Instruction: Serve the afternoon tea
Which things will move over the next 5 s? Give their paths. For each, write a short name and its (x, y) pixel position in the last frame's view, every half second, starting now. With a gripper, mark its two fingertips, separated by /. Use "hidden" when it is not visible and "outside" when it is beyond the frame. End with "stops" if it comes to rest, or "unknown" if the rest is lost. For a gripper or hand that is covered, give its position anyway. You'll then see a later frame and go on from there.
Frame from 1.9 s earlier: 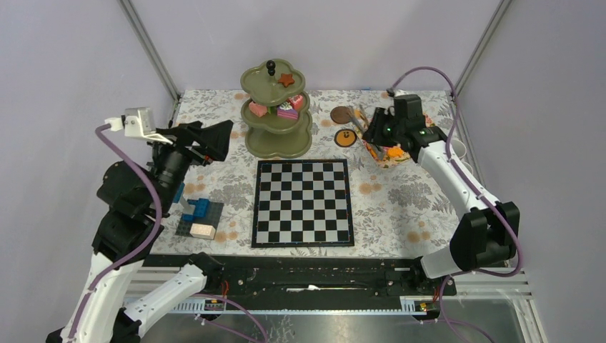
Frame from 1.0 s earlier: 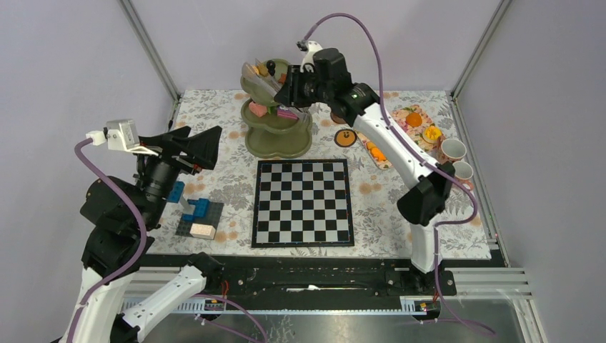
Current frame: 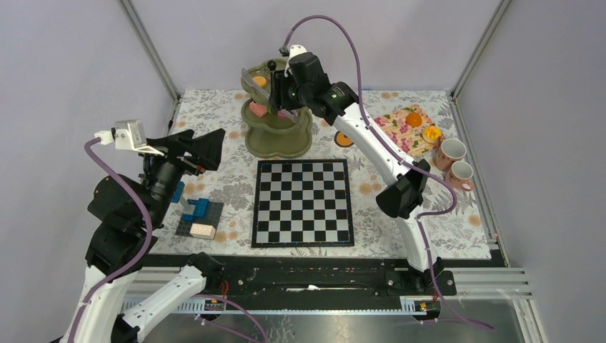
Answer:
metal tongs: (271, 96) (310, 110) (368, 139) (403, 163) (398, 163) (390, 165) (394, 160) (378, 137) (309, 98) (293, 107) (294, 108)
orange fish-shaped cookie: hidden hidden (393, 152) (393, 152) (393, 150) (393, 148) (393, 146) (371, 117) (281, 68) (272, 85) (274, 88)
robot's left gripper: (194, 129)/(223, 127) (202, 129)/(231, 128) (221, 131)/(249, 129) (227, 132)/(255, 131) (226, 133)/(254, 132) (225, 133)/(253, 132) (227, 134)/(255, 133) (227, 134)/(255, 133) (222, 135)/(249, 134) stops
robot's right gripper: (270, 102)/(284, 99) (283, 108)/(294, 106) (375, 146)/(387, 148) (394, 168)/(404, 174) (386, 166)/(394, 173) (382, 169)/(389, 174) (389, 166)/(395, 170) (379, 139)/(385, 142) (309, 107)/(313, 108) (293, 114)/(298, 115) (294, 114)/(301, 114)

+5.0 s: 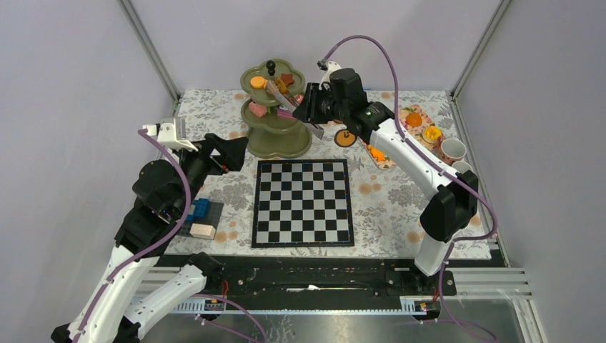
metal tongs: (294, 108) (294, 97) (362, 127) (387, 168) (388, 169) (387, 167) (387, 164) (387, 162) (388, 161) (392, 163) (394, 169)
robot's left gripper: (218, 138)/(246, 136) (218, 138)/(246, 136) (221, 137)/(249, 135) (231, 137)/(258, 136) stops
robot's right gripper: (294, 114)/(301, 114) (292, 105)/(302, 105) (355, 132)/(368, 131) (389, 176)/(401, 178) (384, 172)/(397, 174) (381, 172)/(393, 174) (382, 172)/(394, 174) (383, 163)/(396, 166) (383, 164)/(394, 167) (384, 166)/(395, 169) (387, 173)/(395, 175)

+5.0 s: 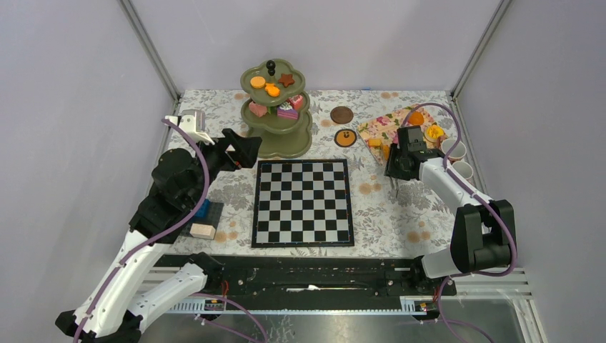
metal tongs: (394, 170) (400, 164) (381, 138) (345, 97) (316, 72) (300, 74) (297, 76) (318, 96) (355, 130) (387, 159) (381, 153)
orange fish-shaped cookie: (386, 151) (394, 149) (373, 122) (332, 77) (299, 50) (282, 55) (277, 65) (276, 70) stops
robot's left gripper: (232, 138)/(260, 137) (230, 138)/(258, 137) (228, 139)/(256, 138) (225, 138)/(254, 137) (219, 139)/(248, 138) (213, 142)/(242, 141) (214, 143)/(243, 141) (216, 142)/(244, 141) (219, 140)/(248, 139) (230, 140)/(258, 139) (230, 140)/(258, 139)
robot's right gripper: (387, 174)/(395, 175) (393, 168)/(399, 170) (397, 160)/(404, 163) (371, 106)/(376, 109) (309, 74)/(314, 76) (294, 77)/(299, 79) (295, 86)/(301, 88) (299, 80)/(308, 82) (362, 97)/(377, 100) (384, 163)/(399, 168) (378, 153)/(393, 158)

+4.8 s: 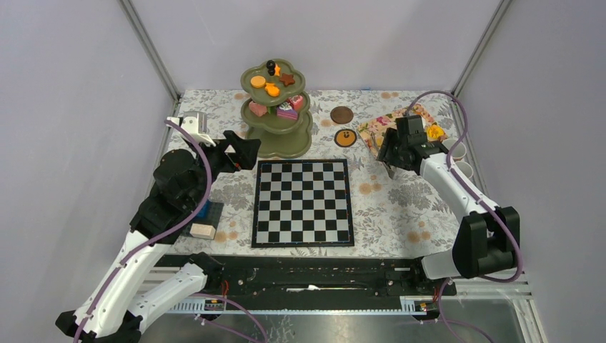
metal tongs: (382, 154) (379, 151) (379, 152) (380, 156) (372, 140) (359, 117) (346, 93) (314, 90) (305, 96) stops
rectangular orange biscuit: (375, 142) (375, 142) (375, 142) (375, 142) (364, 123) (348, 97) (332, 71) (296, 69) (286, 76) (279, 80) (282, 80)
robot's left gripper: (230, 140)/(258, 139) (229, 140)/(257, 139) (228, 140)/(256, 140) (227, 141)/(255, 140) (227, 141)/(255, 141) (225, 142)/(253, 141) (222, 142)/(251, 141) (220, 143)/(248, 141) stops
robot's right gripper: (380, 157)/(395, 162) (377, 154)/(391, 158) (376, 158)/(389, 162) (376, 159)/(385, 162) (381, 154)/(389, 156) (389, 148)/(396, 151) (361, 102)/(367, 105) (313, 98)/(320, 100) (301, 107)/(306, 109) stops

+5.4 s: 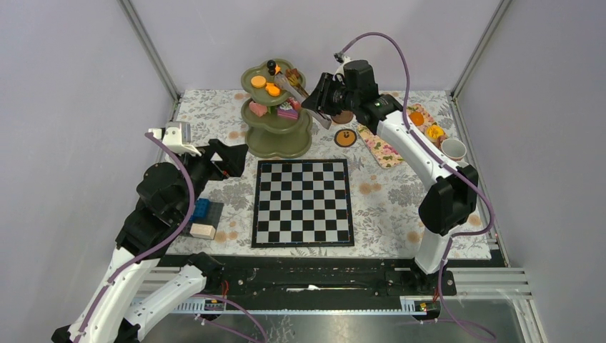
metal tongs: (304, 99) (313, 100) (321, 102) (335, 105) (374, 116) (412, 126) (416, 127) (413, 128) (407, 133) (401, 138) (366, 147)
round orange bun: (416, 118) hidden hidden hidden hidden hidden (415, 118) (413, 117) (401, 118) (386, 115) (342, 124)
robot's left gripper: (218, 145)/(246, 144) (220, 145)/(248, 143) (221, 145)/(250, 143) (225, 143)/(253, 142) (229, 143)/(257, 142) (229, 143)/(256, 142) (228, 144)/(256, 143) (228, 145)/(256, 144) (232, 145)/(260, 144) (236, 144)/(263, 143) (239, 143)/(266, 143)
robot's right gripper: (303, 105)/(310, 107) (301, 104)/(310, 106) (303, 101)/(313, 103) (342, 117)/(352, 117) (400, 155)/(410, 160) (410, 130)/(424, 137) (410, 129)/(423, 135) (409, 129)/(417, 133) (401, 135)/(407, 139) (400, 139)/(401, 145) (362, 150)/(362, 156)

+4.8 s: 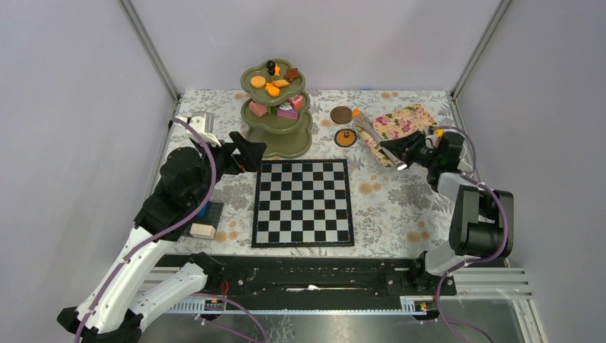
metal tongs: (380, 141) (337, 158) (324, 152) (320, 150) (324, 149) (357, 147) (421, 142) (423, 139) (422, 137) (416, 136) (409, 133)
round orange bun: (358, 116) (311, 141) (298, 137) (295, 137) stops
robot's right gripper: (380, 143)/(380, 149) (338, 160)/(340, 165) (320, 148)/(324, 152) (315, 149)/(323, 155) (319, 153)/(326, 158) (347, 151)/(357, 154) (411, 141)/(423, 146) (417, 144)/(429, 147) (418, 145)/(429, 146) (418, 147)/(428, 146) (413, 143)/(420, 142)

